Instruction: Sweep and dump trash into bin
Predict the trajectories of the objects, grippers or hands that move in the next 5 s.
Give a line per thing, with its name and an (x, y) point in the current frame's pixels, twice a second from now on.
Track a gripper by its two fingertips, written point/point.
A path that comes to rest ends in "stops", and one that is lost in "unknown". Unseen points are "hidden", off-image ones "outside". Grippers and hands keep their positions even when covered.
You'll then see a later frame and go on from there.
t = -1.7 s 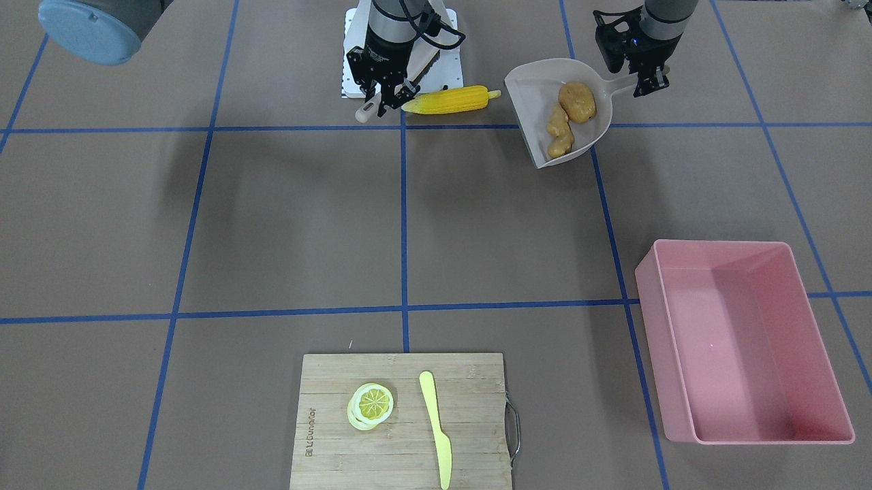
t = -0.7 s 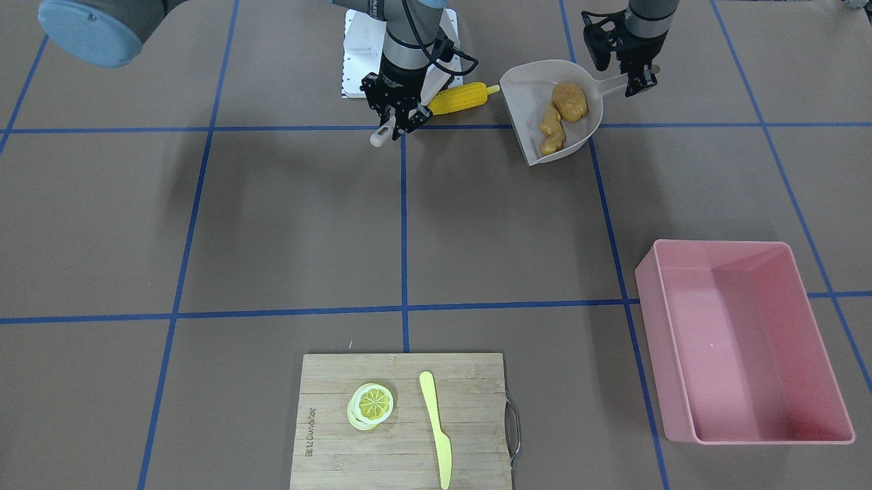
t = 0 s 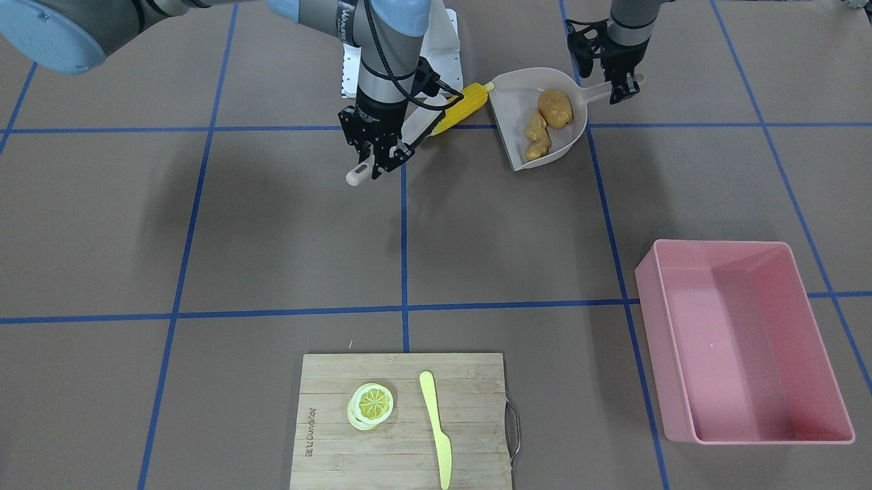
yellow corn cob: (455, 110) (450, 110) (445, 109) (440, 109) (438, 110) (436, 111) (440, 114) (442, 116) (437, 116) (433, 114) (429, 112)
brown potato: (555, 108) (548, 108) (542, 109) (536, 110) (532, 110) (529, 110) (527, 110) (529, 112) (530, 113) (524, 114) (517, 114)
tan ginger root: (537, 136) (530, 137) (523, 137) (517, 137) (514, 139) (511, 140) (510, 140) (512, 141) (512, 142) (506, 143) (500, 144)
white dustpan: (544, 116) (538, 116) (532, 117) (526, 117) (523, 118) (519, 118) (518, 118) (519, 120) (519, 121) (513, 122) (507, 122)
white brush with black bristles: (401, 136) (388, 134) (376, 133) (364, 131) (372, 133) (381, 135) (395, 135) (387, 139) (371, 141) (366, 135) (362, 129)
robot's left gripper: (616, 105)/(611, 93) (610, 107)/(605, 95) (605, 108)/(600, 96) (595, 111)/(591, 99) (587, 114)/(582, 102) (587, 110)/(582, 98) (588, 108)/(583, 96) (589, 108)/(584, 96) (593, 109)/(588, 97) (594, 108)/(588, 96) (580, 109)/(575, 97)
robot's right gripper: (364, 168)/(375, 177) (350, 179)/(362, 188) (320, 170)/(331, 179) (325, 165)/(336, 173) (342, 167)/(354, 174) (353, 173)/(365, 180) (360, 173)/(373, 180) (371, 175)/(383, 182) (325, 181)/(338, 189) (322, 175)/(335, 182) (335, 167)/(348, 173)

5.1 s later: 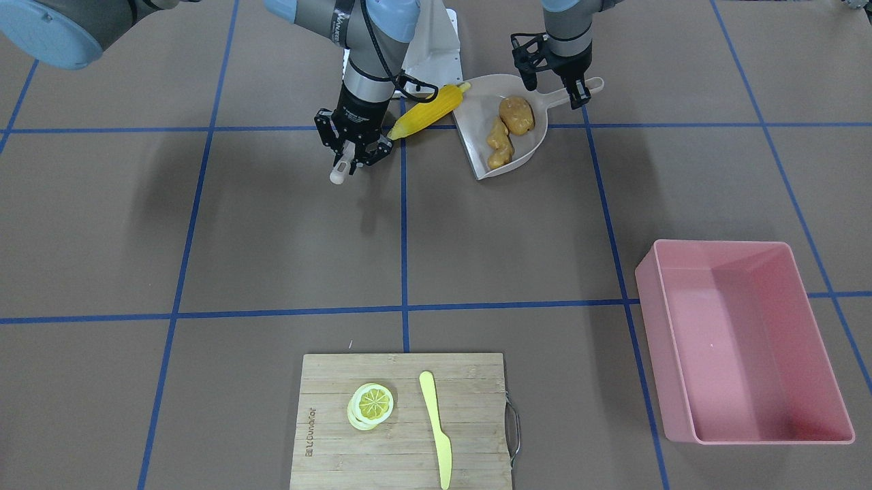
yellow corn cob: (428, 112) (443, 117) (455, 122) (466, 126) (477, 131) (478, 134) (471, 135) (457, 139) (443, 142) (430, 145) (425, 153)
brown potato: (516, 114) (512, 115) (513, 116) (515, 117) (518, 118) (514, 118) (505, 118) (493, 123) (480, 127) (468, 131) (464, 135)
tan ginger root: (499, 144) (495, 144) (494, 145) (495, 147) (496, 149) (494, 150) (488, 152) (476, 159) (463, 165) (452, 172) (453, 180)
white dustpan: (505, 122) (503, 123) (501, 124) (499, 125) (498, 125) (494, 126) (487, 128) (473, 133) (459, 138) (446, 143) (438, 149)
white brush with black bristles: (361, 128) (401, 131) (427, 130) (446, 128) (464, 125) (457, 131) (422, 149) (351, 190) (281, 231) (215, 267) (167, 277)
robot's left gripper: (577, 110)/(572, 98) (572, 110)/(567, 99) (572, 110)/(568, 99) (573, 111)/(568, 99) (570, 114)/(565, 102) (563, 116)/(559, 104) (559, 116)/(554, 104) (544, 121)/(539, 109) (527, 125)/(522, 113) (517, 126)/(511, 114) (510, 127)/(502, 115)
robot's right gripper: (338, 167)/(351, 173) (372, 171)/(384, 177) (413, 171)/(426, 178) (443, 166)/(455, 173) (447, 163)/(460, 170) (435, 172)/(448, 180) (387, 191)/(401, 200) (287, 221)/(301, 234) (178, 252)/(180, 270) (142, 223)/(129, 239) (156, 201)/(136, 209)

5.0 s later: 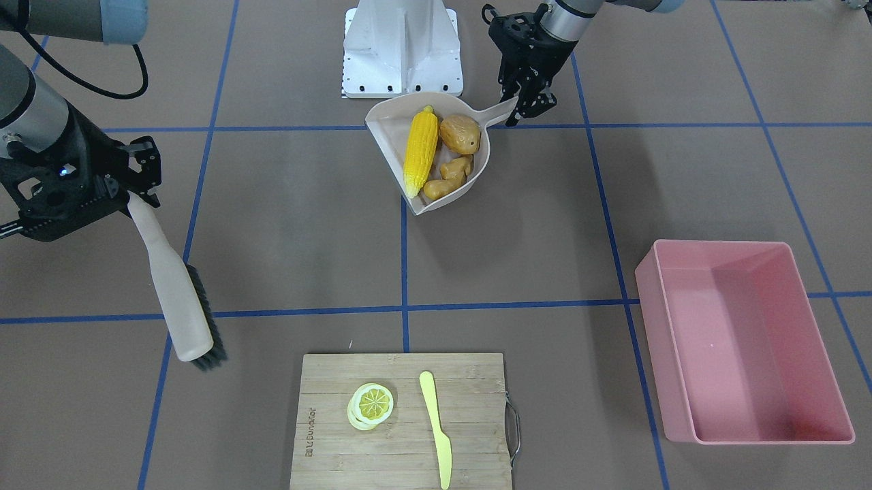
yellow corn cob: (420, 151) (471, 171) (562, 195) (678, 221) (780, 243) (817, 251) (823, 253) (820, 266) (816, 279) (763, 301) (711, 322)
brown potato: (459, 133) (511, 145) (590, 160) (686, 177) (776, 193) (819, 200) (836, 203) (833, 214) (827, 226) (773, 298) (719, 369)
tan ginger root: (447, 178) (510, 196) (607, 214) (723, 233) (825, 246) (861, 246) (866, 244) (865, 256) (863, 269) (807, 319) (751, 368)
white dustpan: (433, 147) (484, 166) (571, 186) (681, 207) (782, 223) (823, 229) (833, 233) (833, 239) (831, 247) (829, 262) (827, 276)
white brush with black bristles: (173, 279) (115, 259) (105, 238) (126, 215) (156, 195) (173, 188) (172, 187) (173, 182) stops
robot's left gripper: (510, 127)/(502, 115) (549, 132)/(537, 120) (646, 144)/(627, 134) (705, 142)/(682, 133) (802, 147)/(778, 140) (849, 155)/(825, 149) (867, 157)/(843, 151) outside/(863, 154) outside/(865, 165) outside outside
robot's right gripper: (154, 202)/(135, 211) (141, 195)/(123, 195) (119, 168)/(102, 166) (132, 155)/(117, 155) (182, 143)/(169, 143) (194, 137)/(181, 137) (188, 137)/(175, 137) (182, 139)/(167, 139) (188, 139)/(165, 139) (176, 143)/(129, 143) (89, 150)/(34, 156)

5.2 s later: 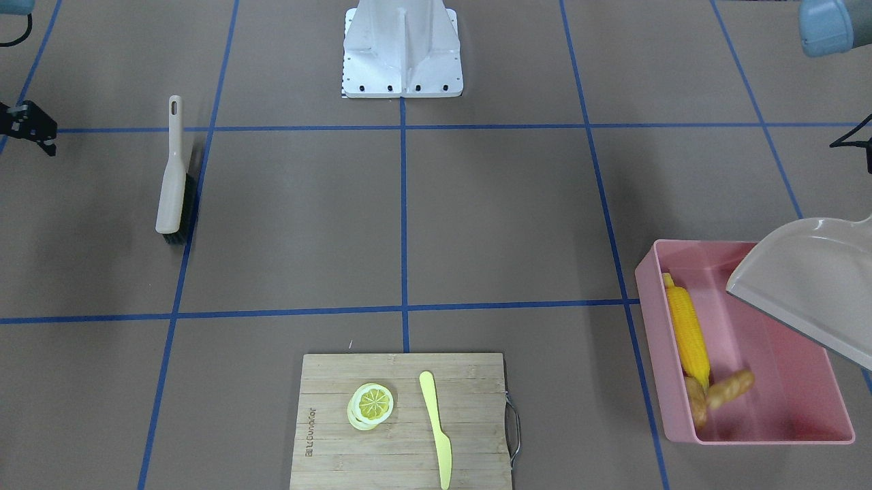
tan ginger root: (726, 391) (742, 412) stops
white dustpan: (826, 283) (833, 266) (841, 237) (736, 216) (604, 197) (557, 192) (522, 190) (488, 187) (482, 189) stops
robot's left gripper: outside outside outside outside (702, 189)/(697, 170) (587, 192)/(590, 175) (545, 198)/(548, 183) (546, 200)/(548, 185) (543, 204)/(546, 184) (553, 215)/(554, 172) (604, 231)/(586, 186)
robot's right gripper: (51, 152)/outside outside outside outside stops

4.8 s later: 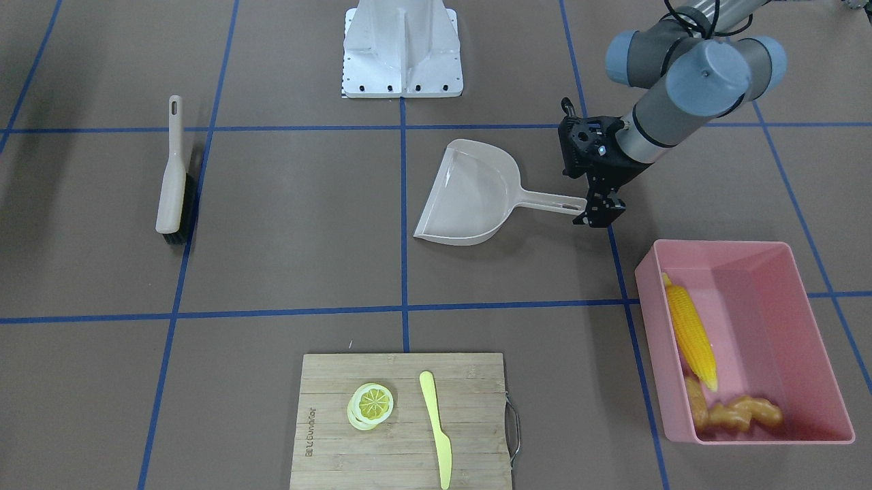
robot's left gripper: (576, 223)/(568, 178) (670, 246)/(631, 201) (792, 229)/(727, 195) outside/(867, 181) outside outside outside outside stops

